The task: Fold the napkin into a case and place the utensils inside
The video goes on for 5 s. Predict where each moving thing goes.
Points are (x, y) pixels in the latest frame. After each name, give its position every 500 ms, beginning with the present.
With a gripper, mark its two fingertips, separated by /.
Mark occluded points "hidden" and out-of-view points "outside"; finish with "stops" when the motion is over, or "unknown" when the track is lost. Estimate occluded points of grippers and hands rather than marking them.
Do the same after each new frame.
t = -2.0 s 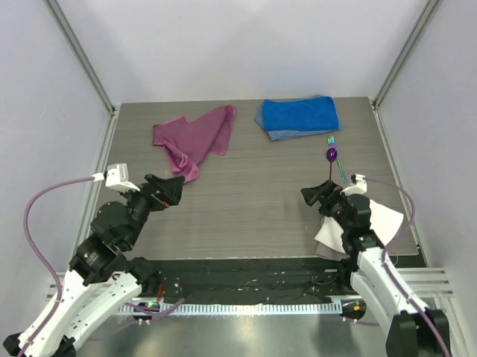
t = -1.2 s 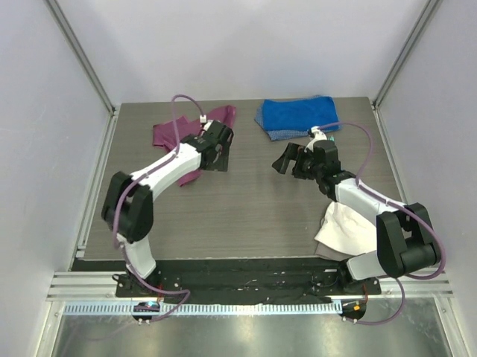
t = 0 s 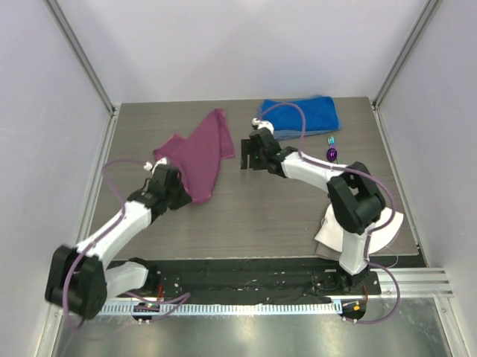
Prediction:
magenta satin napkin: (196, 158) (195, 168) (194, 172) (194, 176) (194, 176) (194, 176) (193, 179) (193, 181) (193, 178) (200, 170) (217, 163)
robot's left gripper: (191, 199)/(191, 199) (189, 209)/(189, 209) (190, 211)/(190, 211) (192, 211)/(192, 211) (193, 212)/(193, 212) (192, 212)/(192, 212) (189, 220)/(194, 216) (184, 228)/(196, 217) (188, 219)/(189, 218) (174, 168)/(174, 168) (89, 131)/(89, 130)
robot's right gripper: (243, 164)/(260, 163) (230, 163)/(242, 161) (228, 168)/(239, 165) (233, 173)/(243, 171) (230, 177)/(240, 175) (229, 178)/(238, 177) (228, 177)/(238, 175) (227, 176)/(237, 175) (233, 175)/(235, 175) (243, 156)/(243, 156) (317, 95)/(317, 95)

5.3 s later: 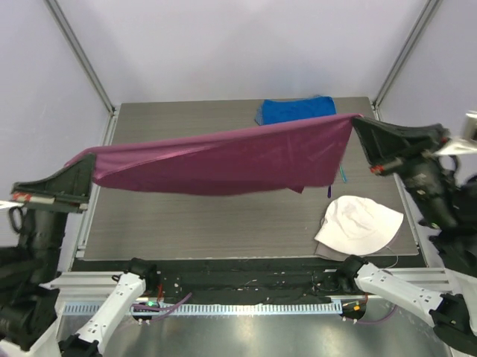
magenta satin napkin: (227, 160) (224, 189) (214, 188) (211, 184) (211, 184) (211, 184) (209, 183) (205, 181) (207, 182) (213, 185) (214, 186)
robot's left gripper: (94, 148)/(94, 148) (153, 141)/(153, 141) (155, 144)/(155, 144) (143, 144)/(152, 133) (156, 169)/(164, 161) (148, 165)/(157, 152) (150, 149)/(150, 149) (145, 138)/(145, 134) (147, 129)/(151, 116) (188, 181)/(196, 173) (191, 185)/(200, 177)
robot's right gripper: (351, 112)/(351, 112) (281, 115)/(281, 115) (256, 118)/(256, 118) (253, 108)/(270, 110) (235, 155)/(251, 155) (240, 187)/(251, 186) (241, 185)/(247, 184) (244, 184)/(249, 184) (252, 192)/(259, 191) (266, 204)/(275, 203) (246, 153)/(261, 152)

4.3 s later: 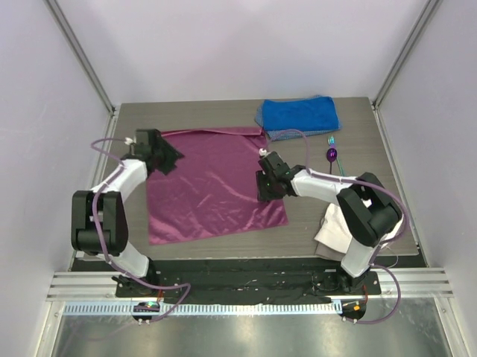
magenta satin napkin: (212, 184) (213, 185) (214, 186) (215, 187) (215, 187) (215, 186) (215, 186) (213, 178) (212, 173) stops
robot's left gripper: (176, 165)/(183, 156) (192, 183)/(201, 174) (192, 199)/(201, 191) (186, 204)/(196, 195) (181, 203)/(193, 192) (182, 183)/(194, 174) (183, 200)/(194, 190) (182, 190)/(192, 179) (165, 196)/(175, 184) (155, 237)/(161, 225) (153, 237)/(159, 227)
robot's right gripper: (259, 199)/(267, 198) (254, 173)/(269, 171) (256, 142)/(263, 141) (251, 134)/(255, 134) (243, 119)/(249, 119) (250, 150)/(260, 150) (248, 165)/(260, 163) (243, 153)/(256, 150) (242, 151)/(264, 149) (261, 166)/(285, 166) (270, 178)/(293, 177)

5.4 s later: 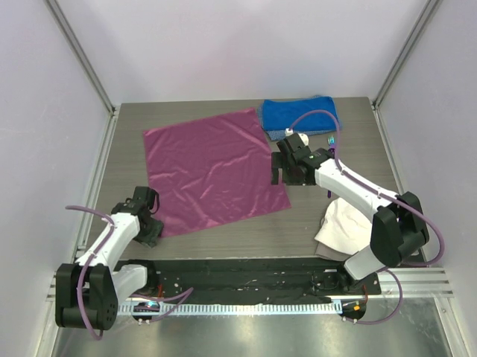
robot's left gripper: (154, 243)/(158, 235) (156, 237)/(156, 235) (160, 233)/(160, 233) (160, 234)/(160, 234) (161, 235)/(161, 235) (161, 235)/(161, 235) (156, 242)/(162, 230) (155, 241)/(159, 233) (156, 239)/(159, 233) (160, 230)/(160, 230) (157, 237)/(162, 229)
robot's right gripper: (277, 182)/(301, 182) (279, 186)/(303, 187) (291, 198)/(303, 202) (286, 204)/(296, 208) (285, 205)/(294, 208) (287, 204)/(293, 207) (289, 204)/(289, 204) (289, 204)/(289, 204) (288, 205)/(288, 205) (286, 205)/(286, 205) (285, 201)/(285, 201)

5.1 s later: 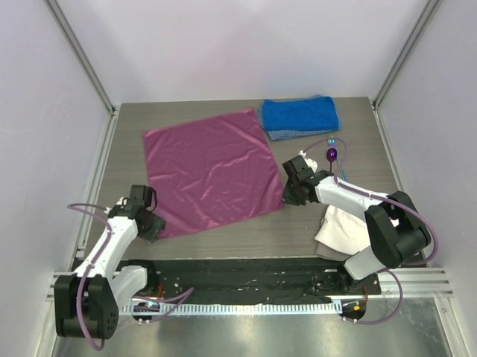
magenta satin napkin: (212, 173) (212, 173) (212, 173) (211, 171) (210, 168) (210, 173) (213, 197) (218, 200) (223, 184) (225, 188) (226, 194)
robot's left gripper: (157, 237)/(162, 229) (155, 238)/(161, 230) (157, 240)/(160, 234) (158, 230)/(158, 230) (156, 194)/(156, 194) (95, 153)/(95, 153) (96, 146)/(96, 146) (144, 142)/(144, 142) (159, 135)/(159, 135) (160, 152)/(160, 152) (158, 168)/(158, 168)
robot's right gripper: (285, 201)/(285, 201) (285, 201)/(285, 201) (285, 201)/(285, 201) (284, 200)/(284, 200) (277, 177)/(277, 177) (324, 132)/(324, 132) (339, 118)/(339, 118) (283, 123)/(283, 123) (275, 118)/(275, 118) (282, 134)/(282, 134) (287, 150)/(287, 150)

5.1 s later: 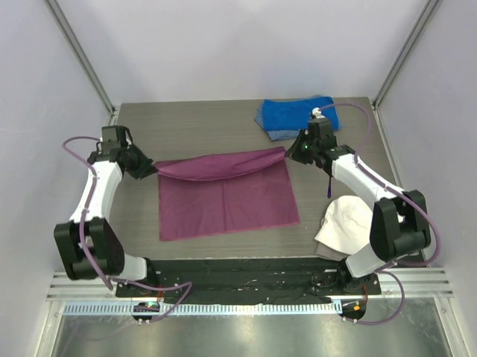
magenta satin napkin: (226, 194) (225, 189) (224, 185) (224, 187) (224, 190) (222, 192) (221, 190) (221, 184) stops
robot's left gripper: (157, 170)/(157, 170) (168, 208)/(168, 208) (163, 191)/(163, 191) (158, 196)/(158, 196) (161, 219)/(161, 219) (158, 221)/(158, 221) (163, 232)/(163, 232) (158, 215)/(158, 215) (155, 212)/(155, 212) (156, 219)/(156, 219) (149, 214)/(155, 207)
robot's right gripper: (288, 155)/(288, 155) (286, 187)/(286, 187) (283, 174)/(283, 174) (289, 171)/(289, 171) (291, 195)/(291, 195) (292, 194)/(292, 194) (292, 202)/(292, 202) (290, 198)/(290, 198) (290, 198)/(290, 198) (289, 198)/(289, 198) (288, 190)/(294, 192)

